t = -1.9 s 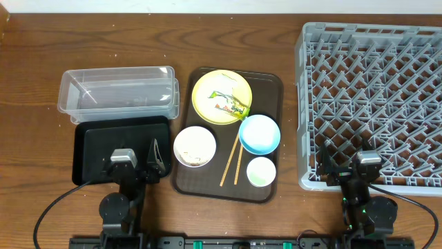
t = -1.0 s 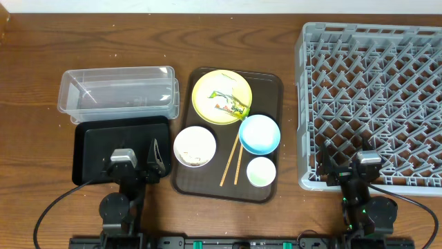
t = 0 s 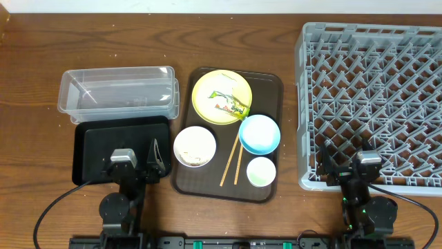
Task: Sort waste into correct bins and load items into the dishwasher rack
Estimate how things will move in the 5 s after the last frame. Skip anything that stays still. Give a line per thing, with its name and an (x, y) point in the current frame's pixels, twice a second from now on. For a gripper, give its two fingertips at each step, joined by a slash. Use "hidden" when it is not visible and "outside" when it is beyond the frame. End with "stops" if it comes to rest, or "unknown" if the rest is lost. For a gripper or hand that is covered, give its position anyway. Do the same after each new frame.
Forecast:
crumpled white tissue: (215, 101) (215, 101) (215, 101) (215, 101) (215, 101) (215, 101) hidden hidden hidden hidden (157, 97)
robot's left gripper: (126, 142)/(155, 141) (127, 143)/(156, 141) (132, 140)/(161, 135) (131, 121)/(160, 117) (164, 84)/(191, 84) (204, 88)/(227, 92) (206, 99)/(225, 102) (211, 103)/(217, 103) (205, 95)/(206, 96) (155, 81)/(158, 80) (158, 68)/(179, 67)
robot's right gripper: (322, 142)/(360, 140) (326, 135)/(365, 132) (325, 122)/(363, 123) (326, 121)/(363, 123) (353, 125)/(389, 143) stops

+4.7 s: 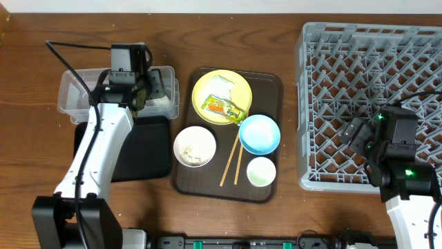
crumpled white tissue: (219, 87) (219, 87) (219, 87) (219, 87) (207, 75) hidden hidden (156, 94) stops
robot's left gripper: (141, 82)/(159, 80) (179, 59)/(201, 61) (205, 79)/(225, 82) (215, 85)/(215, 85) (190, 74)/(191, 74) (138, 78)/(151, 76) (167, 79)/(188, 82) (206, 96)/(223, 112) (213, 97)/(227, 115) stops

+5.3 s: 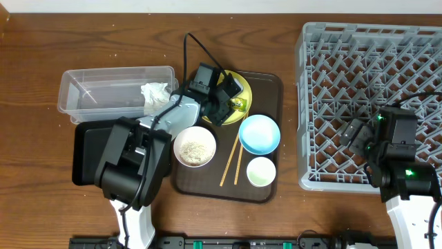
green and orange snack wrapper: (227, 103) hidden hidden (139, 95) (135, 96) (139, 96) (136, 98) (131, 94) stops
robot's left gripper: (218, 98)/(230, 113) (223, 105)/(224, 106) (192, 77)/(193, 78) (137, 78)/(143, 78) (135, 81)/(163, 82) (137, 76)/(145, 76) (132, 89)/(141, 89) (157, 92)/(172, 92) (204, 126)/(220, 130) (212, 146)/(226, 149) (217, 147)/(218, 148)

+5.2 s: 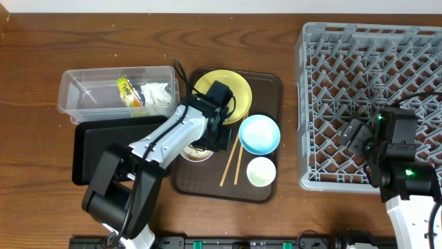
white bowl: (195, 142) (189, 144) (164, 133) (155, 131) (141, 124) (139, 121) (137, 119) (137, 119) (151, 124) (172, 130) (202, 139)
white rice: (195, 149) (189, 151) (161, 140) (146, 142) (139, 146) stops
robot's left gripper: (217, 147)/(218, 148) (207, 145)/(208, 145) (174, 129)/(175, 129) (154, 123)/(154, 122) (131, 114)/(131, 114) (130, 112)/(129, 112) (128, 110)/(128, 110) (128, 111)/(128, 111) (132, 113)/(132, 113) (182, 127)/(183, 127) (214, 143)/(220, 146)

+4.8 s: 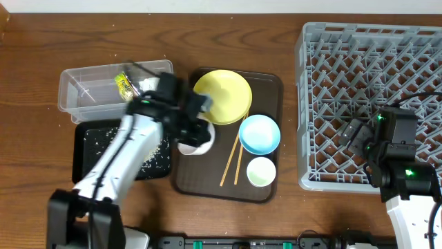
white bowl: (195, 136) (213, 144) stops
white cup: (261, 172) (261, 172) (261, 172) (257, 166) (253, 160) (251, 145) (252, 115) (255, 98) (257, 101) (257, 100) (265, 93)
robot's left gripper: (210, 138)/(211, 138) (209, 142)/(223, 147) (222, 130)/(238, 137) (240, 158)/(254, 169) (249, 170)/(250, 171) (228, 111)/(228, 111) (239, 94)/(239, 94) (247, 103)/(247, 102) (249, 104)/(249, 104) (248, 105)/(249, 103) (232, 101)/(236, 98)
robot's right gripper: (350, 126)/(386, 145) (350, 126)/(386, 145) (350, 126)/(386, 145) (350, 127)/(386, 145) (350, 127)/(386, 145) (328, 112)/(362, 121) (274, 119)/(291, 106) (259, 118)/(264, 96) (260, 114)/(262, 99) (260, 114)/(262, 99) (265, 104)/(271, 95)

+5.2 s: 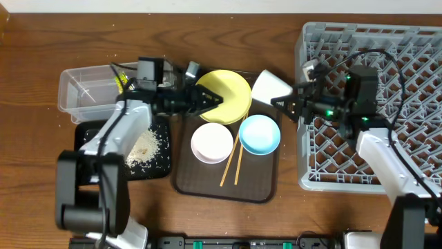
white cup: (271, 89) (302, 84) (365, 108) (386, 137) (384, 147) stops
light blue bowl: (260, 135) (260, 135) (260, 135) (260, 135) (260, 135) (260, 135) (260, 135) (260, 135) (259, 134) (262, 121) (266, 109)
robot's left gripper: (217, 104)/(221, 101) (195, 104)/(204, 104) (187, 103)/(197, 103) (186, 103)/(196, 103) (185, 103)/(197, 103) (165, 126)/(182, 124) (160, 126)/(179, 124) stops
robot's right gripper: (274, 99)/(282, 91) (301, 97)/(317, 94) (365, 108)/(387, 114) (386, 139)/(406, 150) (374, 137)/(410, 156) (355, 109)/(380, 121) (277, 105)/(299, 98) (262, 127)/(280, 119) (274, 126)/(275, 126) (276, 128)/(276, 128) (300, 79)/(300, 79)

